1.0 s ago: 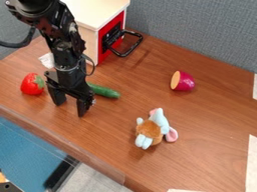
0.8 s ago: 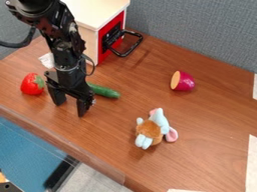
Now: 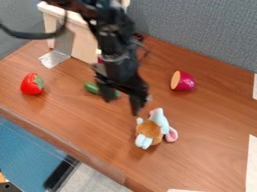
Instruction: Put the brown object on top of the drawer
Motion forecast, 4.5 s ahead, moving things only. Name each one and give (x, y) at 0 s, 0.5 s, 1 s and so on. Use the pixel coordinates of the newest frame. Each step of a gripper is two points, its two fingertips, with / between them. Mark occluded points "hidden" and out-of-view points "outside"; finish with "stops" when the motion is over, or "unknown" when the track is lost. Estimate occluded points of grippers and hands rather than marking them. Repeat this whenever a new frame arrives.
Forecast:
brown and light blue plush mouse: (155, 129) (155, 129) (155, 129) (144, 95) (131, 42) (104, 12) (96, 6) (90, 4) (84, 3) (99, 5)
black robot gripper: (108, 101)/(135, 115) (134, 119)/(160, 135) (139, 129)/(163, 143) (131, 95)/(152, 107) (118, 40)/(139, 50) (93, 13)/(110, 21) (85, 8)/(101, 17) (80, 6)/(98, 14) outside outside

